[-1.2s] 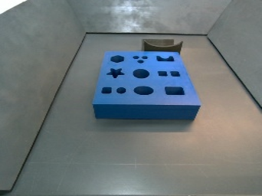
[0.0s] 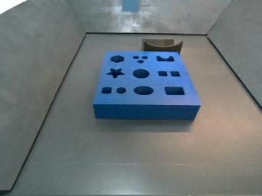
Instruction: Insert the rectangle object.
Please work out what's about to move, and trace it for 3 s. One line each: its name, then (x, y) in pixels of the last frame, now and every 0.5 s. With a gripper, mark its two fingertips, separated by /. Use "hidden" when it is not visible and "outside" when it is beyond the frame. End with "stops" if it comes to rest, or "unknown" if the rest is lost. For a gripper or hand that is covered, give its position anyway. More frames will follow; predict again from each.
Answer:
light blue rectangular peg: (131, 1) (146, 11) (154, 28) (161, 47) (164, 58) (166, 66) (169, 74)
blue shape board: (146, 85) (146, 85) (146, 85) (146, 85) (144, 84) (142, 84) (140, 83)
robot gripper: outside outside outside (169, 51)/(160, 44) (170, 59)/(163, 51) (171, 70)/(166, 60) (171, 80)/(169, 68)

